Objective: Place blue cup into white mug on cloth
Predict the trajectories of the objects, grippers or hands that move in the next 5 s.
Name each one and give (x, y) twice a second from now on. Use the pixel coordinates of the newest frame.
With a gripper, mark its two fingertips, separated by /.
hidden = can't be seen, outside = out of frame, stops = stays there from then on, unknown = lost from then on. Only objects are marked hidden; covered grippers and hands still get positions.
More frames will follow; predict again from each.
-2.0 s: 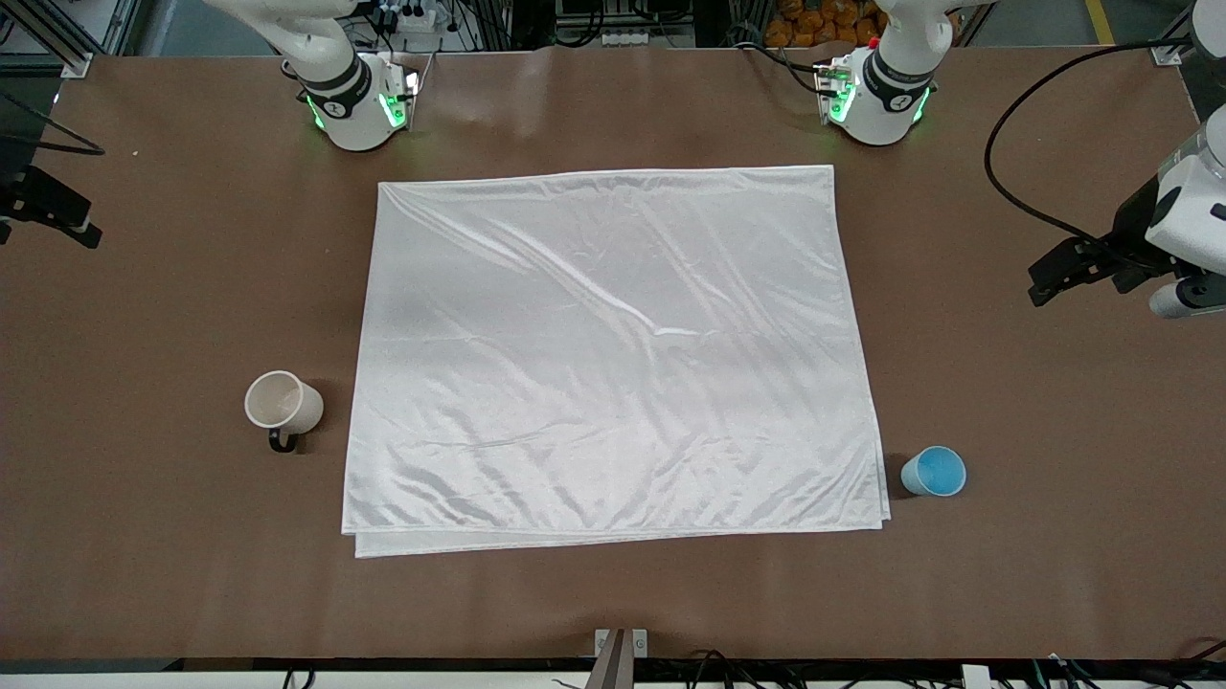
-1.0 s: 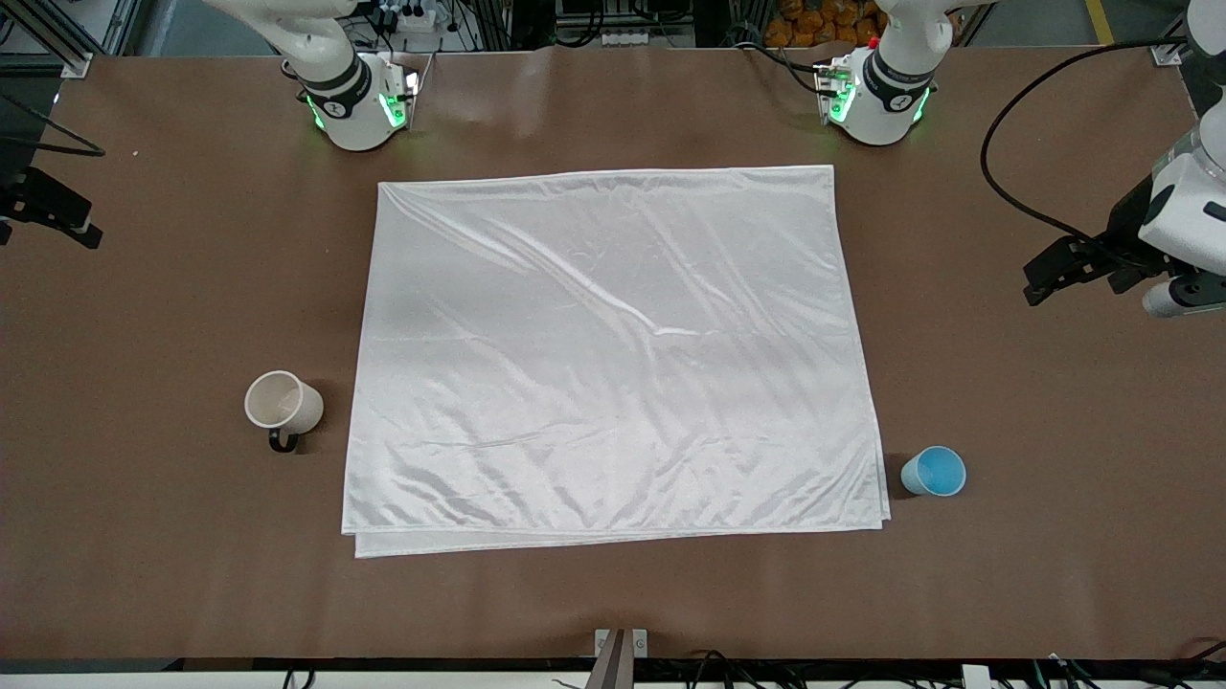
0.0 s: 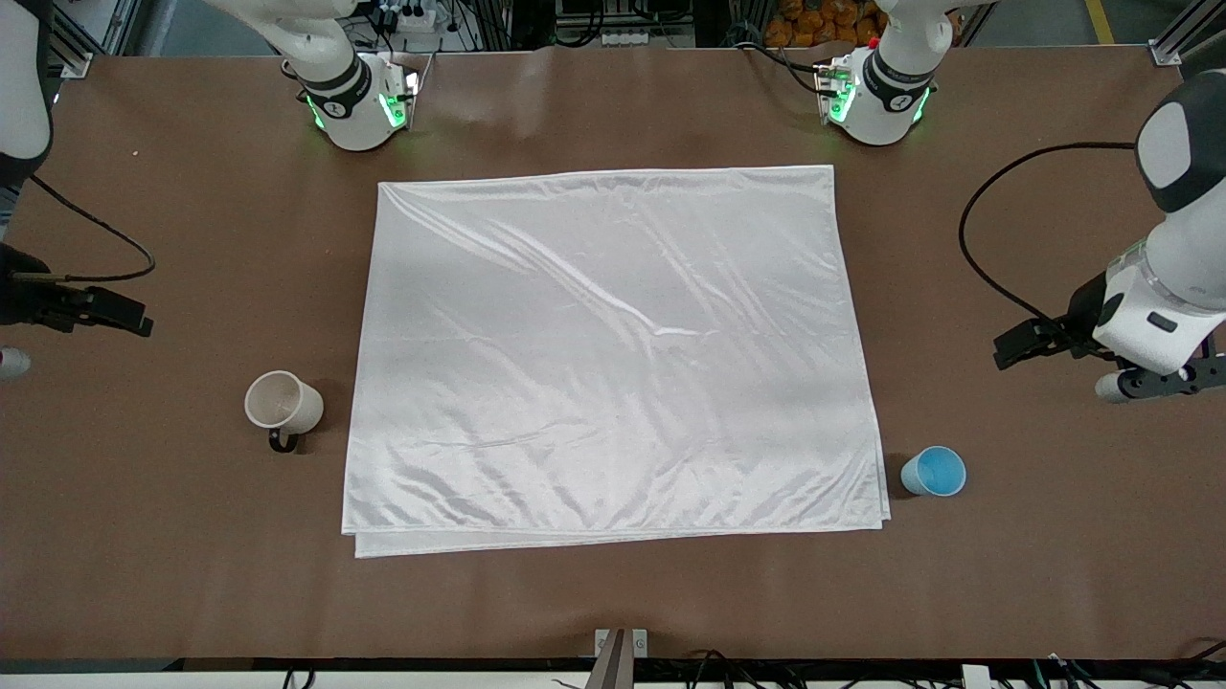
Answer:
white mug with black handle: (284, 406) (284, 406) (284, 406) (284, 406) (284, 406) (284, 406) (284, 406) (285, 406) (290, 406) (308, 403) (364, 394)
robot's left gripper: (1000, 364)/(1068, 353) (970, 409)/(1033, 399) (950, 428)/(1008, 419) (931, 451)/(984, 443) (934, 461)/(984, 451) (936, 472)/(987, 464) (938, 479)/(980, 473) (946, 481)/(962, 478) (953, 481)/(955, 480) (960, 487)/(962, 486) (978, 487)/(981, 487)
robot's right gripper: (77, 325)/(147, 329) (108, 366)/(174, 370) (141, 417)/(201, 421) (194, 437)/(252, 438) (219, 443)/(274, 444) (235, 442)/(288, 443) (245, 440)/(297, 441) (272, 444)/(296, 444) (281, 444)/(291, 444) (295, 443)/(305, 442) (357, 439)/(368, 440)

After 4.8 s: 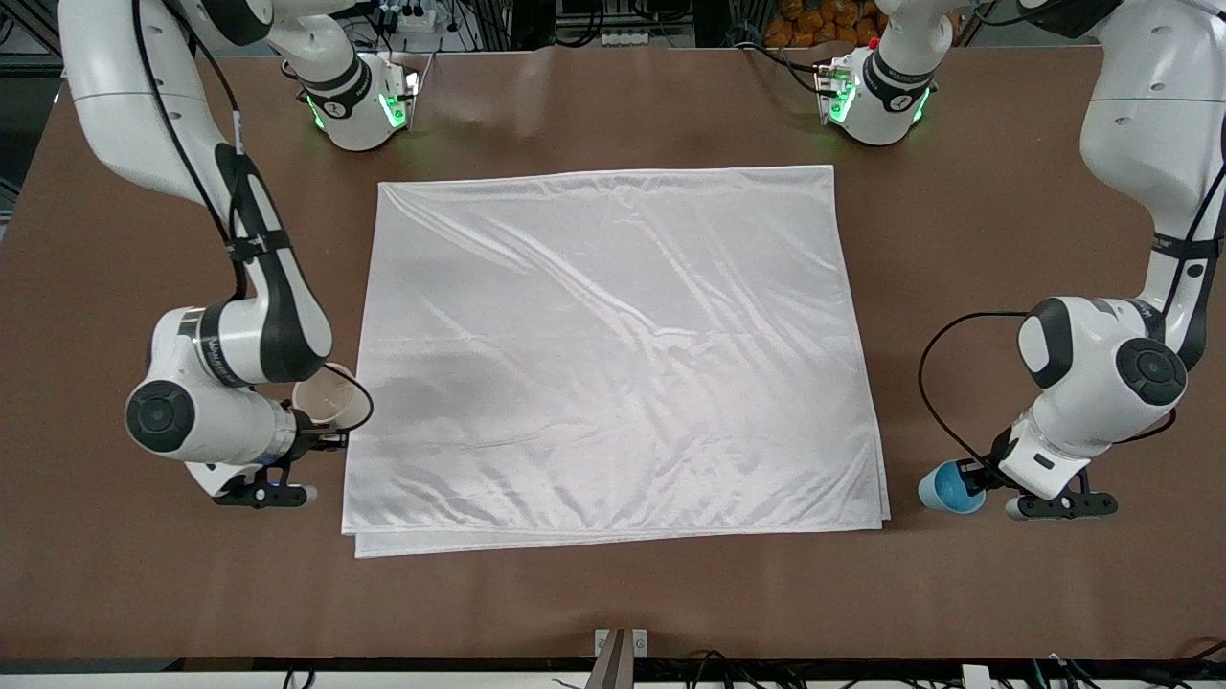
white mug with black handle: (328, 398) (419, 389) (504, 375) (574, 359) (597, 349) (605, 351) stops
blue cup: (952, 488) (960, 469) (936, 442) (893, 411) (874, 392) (874, 380) (863, 369) (811, 358) (760, 346) (705, 334) (652, 326)
robot's left gripper: (971, 491)/(973, 491) (986, 477)/(989, 477) (969, 446)/(972, 446) (911, 421)/(914, 421) (892, 399)/(895, 399) (897, 391)/(900, 391) (890, 378)/(893, 378) (848, 365)/(851, 365) (798, 349)/(801, 349) (726, 340)/(728, 340) (666, 320)/(669, 320)
robot's right gripper: (326, 442)/(337, 442) (410, 436)/(421, 437) (494, 423)/(505, 425) (563, 401)/(573, 403) (580, 389)/(590, 392) (595, 384)/(605, 386) (591, 390)/(614, 396) (584, 397)/(624, 408) (544, 426)/(589, 440) (444, 451)/(495, 460) (333, 466)/(388, 467)

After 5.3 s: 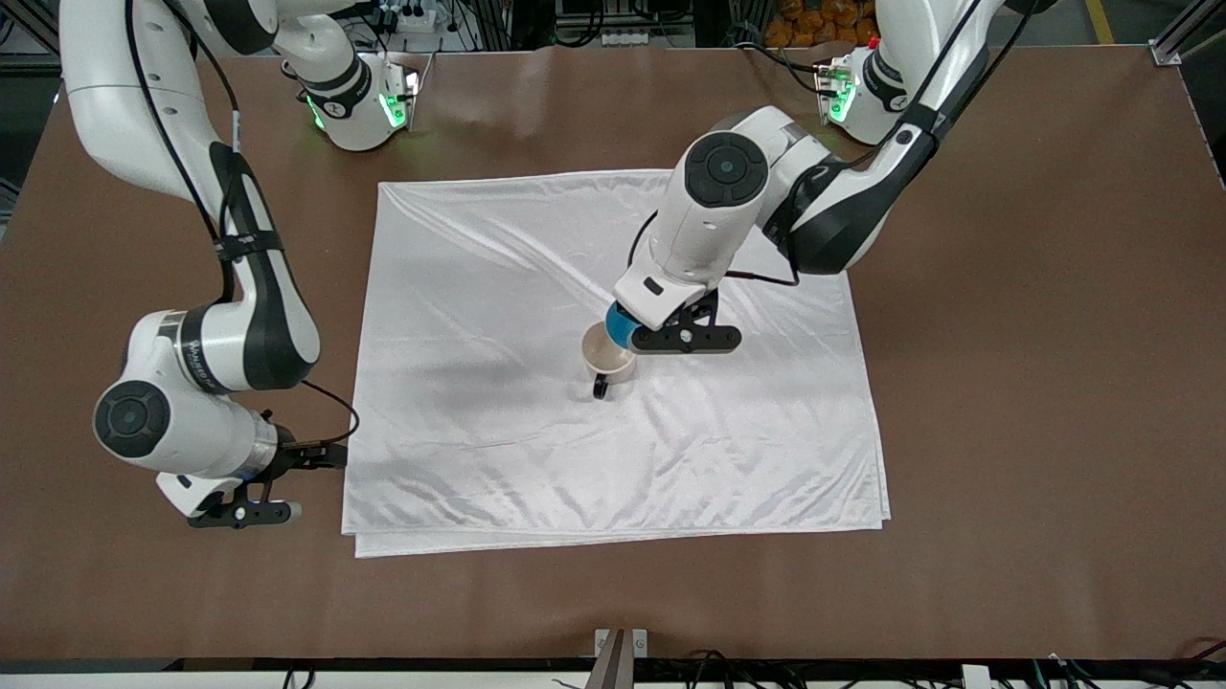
blue cup: (630, 327) (605, 335) (606, 342) (607, 347) (610, 348) hidden hidden hidden (611, 348) stops
robot's left gripper: (652, 326)/(655, 326) (624, 332)/(626, 332) (623, 336)/(625, 336) (623, 344)/(625, 344) (618, 351)/(640, 349) (602, 358)/(657, 354) (619, 368)/(679, 362) (692, 368)/(760, 359) (757, 364)/(827, 349) (853, 350)/(925, 334) (940, 347)/(1013, 335)
robot's right gripper: (282, 465)/(339, 462) (248, 442)/(307, 438) (193, 382)/(260, 378) (143, 335)/(217, 329) (107, 300)/(187, 294) (89, 292)/(170, 291) (60, 286)/(140, 289) (37, 281)/(117, 286) (45, 282)/(125, 285) (53, 283)/(133, 286) (69, 286)/(148, 287)

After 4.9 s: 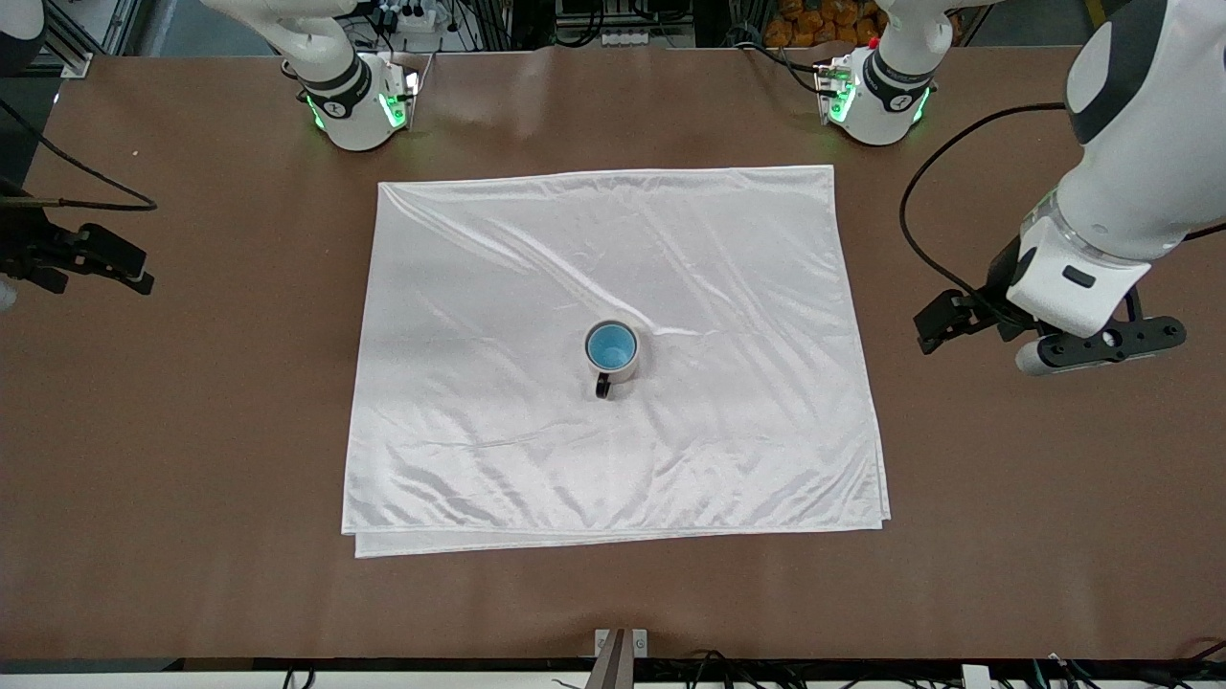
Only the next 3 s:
robot's left gripper: (924, 348)/(997, 335) (1002, 343)/(1074, 328) (1041, 336)/(1113, 318) (1053, 314)/(1125, 296) (1053, 312)/(1125, 293) stops

